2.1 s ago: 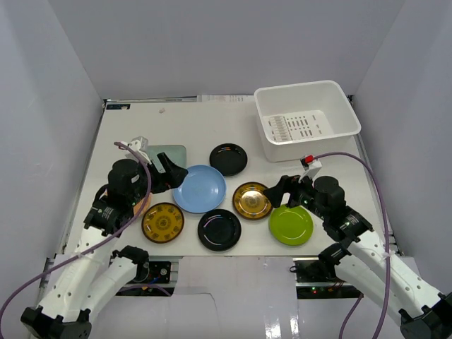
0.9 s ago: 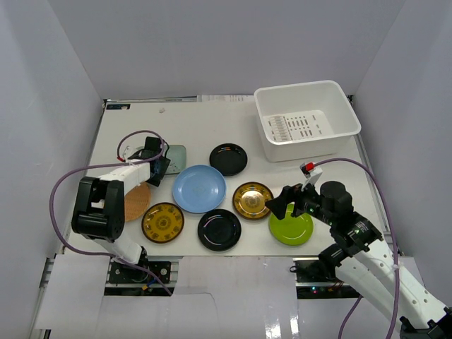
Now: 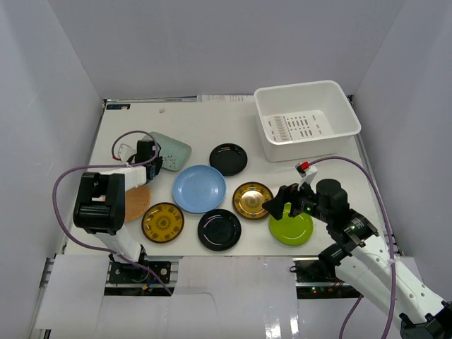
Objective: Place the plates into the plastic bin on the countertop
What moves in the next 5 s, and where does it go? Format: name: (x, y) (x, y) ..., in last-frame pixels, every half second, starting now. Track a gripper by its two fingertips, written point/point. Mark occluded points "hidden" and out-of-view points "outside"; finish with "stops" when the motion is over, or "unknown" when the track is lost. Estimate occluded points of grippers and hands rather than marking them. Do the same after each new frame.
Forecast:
pale green rectangular plate: (166, 151) (161, 140) (193, 110) (246, 107) (299, 107) (302, 111) (304, 113) (298, 117) (287, 127) stops
robot's left gripper: (156, 164)/(157, 162) (150, 147)/(150, 146) (177, 118)/(178, 117) (246, 90)/(247, 89) (284, 105)/(285, 104) (286, 110)/(287, 110) (288, 111)/(289, 110) (287, 109)/(289, 107) (285, 108)/(288, 105) (276, 96)/(287, 91) (190, 145)/(207, 141)
robot's right gripper: (263, 204)/(280, 196) (261, 204)/(278, 200) (264, 201)/(280, 198) (273, 203)/(273, 203) (272, 208)/(272, 207) (276, 208)/(278, 208) (291, 190)/(295, 190) (305, 179)/(309, 178) (310, 175)/(316, 175) (278, 190)/(292, 188) (246, 203)/(259, 200)

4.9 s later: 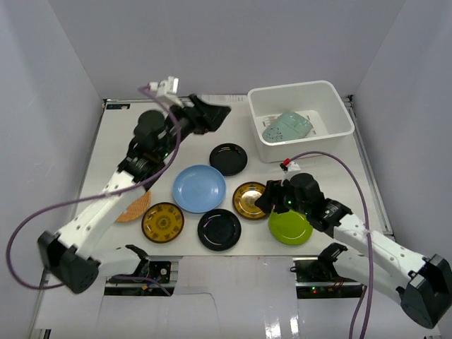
blue plate: (199, 189) (199, 189) (200, 189) (198, 189) (240, 97) (280, 118) (301, 126) stops
glossy black plate: (219, 230) (219, 230) (219, 230) (220, 232) (220, 232) (220, 232) (221, 231) (228, 212) (256, 148) (286, 102) (293, 123)
yellow patterned plate: (253, 201) (253, 201) (253, 201) (253, 201) (253, 201) (253, 201) (253, 201) (253, 201) (252, 201) (251, 198) (256, 188)
robot's left gripper: (213, 110)/(229, 108) (162, 199)/(178, 188) (174, 212)/(188, 206) (181, 239)/(196, 235) (187, 240)/(203, 237) (192, 240)/(208, 239) (207, 233)/(207, 233) (202, 219)/(202, 219) (237, 141)/(237, 141) (267, 106)/(267, 106) (269, 110)/(283, 104)
robot's right gripper: (255, 202)/(269, 200) (228, 187)/(240, 186) (218, 185)/(228, 184) (223, 180)/(224, 180) (270, 102)/(270, 102) (322, 118)/(323, 118) (306, 121)/(321, 128) (277, 187)/(290, 190) (269, 196)/(278, 197) (269, 193)/(269, 193) (276, 179)/(276, 179)

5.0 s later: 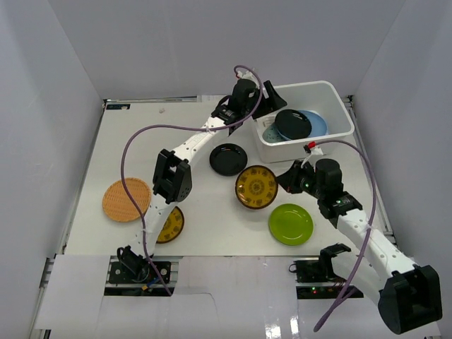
glossy black plate: (293, 124) (303, 126) stops
yellow patterned plate: (256, 187) (273, 144) (293, 126) (294, 125) (305, 121) (305, 121) (305, 121) (305, 121) (305, 121) hidden hidden
black plate: (228, 159) (228, 159) (228, 159) (228, 160) (228, 152) (228, 126) (242, 112) (279, 94) (287, 109) (296, 120) (300, 121)
lime green plate: (291, 224) (291, 224) (291, 224) (291, 224) (291, 224) (291, 225) (295, 220) (283, 190) (300, 160) (319, 129) (296, 114)
robot's left gripper: (269, 109)/(285, 103) (226, 102)/(246, 95) (195, 173)/(213, 165) (210, 163)/(215, 161) (206, 157)/(206, 157) (207, 128)/(207, 128) (221, 114)/(221, 114) (257, 93)/(257, 93) (269, 107)/(270, 107) (260, 102)/(278, 97) (183, 108)/(203, 103)
robot's right gripper: (277, 177)/(277, 177) (296, 135)/(296, 135) (311, 123)/(312, 123) (306, 116)/(323, 123) (269, 202)/(283, 203) (267, 227)/(283, 224) (276, 222)/(277, 222) (275, 193)/(275, 193) (290, 167)/(291, 167) (304, 133)/(304, 133) (279, 107)/(279, 107)

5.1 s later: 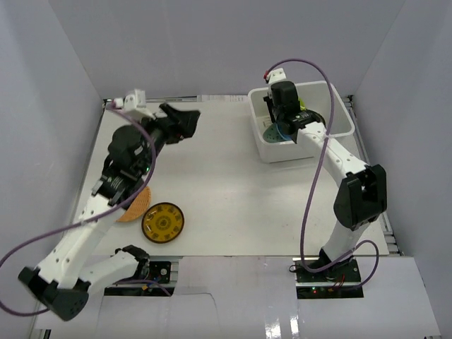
lime green plate: (294, 112) (301, 119) stops
yellow patterned plate: (163, 222) (163, 222) (163, 222) (164, 222) (181, 216) (230, 131) (302, 109) (303, 121) stops
orange woven plate: (126, 199) (126, 199) (126, 199) (126, 199) (126, 199) (126, 196) (130, 189) (139, 180) (155, 178) (174, 178) (189, 192)
robot's left gripper: (177, 116)/(198, 110) (141, 194)/(161, 181) (139, 221)/(151, 203) (133, 228)/(143, 206) (132, 227)/(138, 205) (137, 217)/(140, 198) (142, 209)/(143, 199) (146, 204)/(147, 201) (154, 193)/(155, 191) (163, 185)/(164, 183) (167, 151)/(167, 151)
robot's right gripper: (278, 109)/(279, 109) (262, 116)/(284, 109) (196, 189)/(209, 185) (179, 218)/(188, 217) (190, 215)/(190, 215) (251, 134)/(252, 134) (325, 123)/(325, 123) (315, 116)/(329, 127) (260, 149)/(274, 149) (261, 168)/(274, 165) (262, 158)/(276, 152)

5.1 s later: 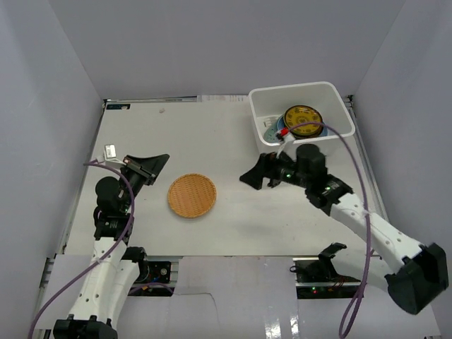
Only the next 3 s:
orange woven plate: (192, 195) (192, 195) (195, 184) (246, 132) (290, 107) (285, 126) (283, 126)
robot's left gripper: (167, 155)/(167, 155) (173, 174)/(181, 171) (176, 184)/(188, 185) (170, 184)/(187, 185) (174, 186)/(191, 188) stops
robot's right gripper: (240, 177)/(255, 171) (217, 200)/(226, 202) (206, 191)/(206, 192) (266, 108)/(266, 108) (302, 118)/(303, 118) (303, 108)/(320, 119) (311, 117)/(328, 128)

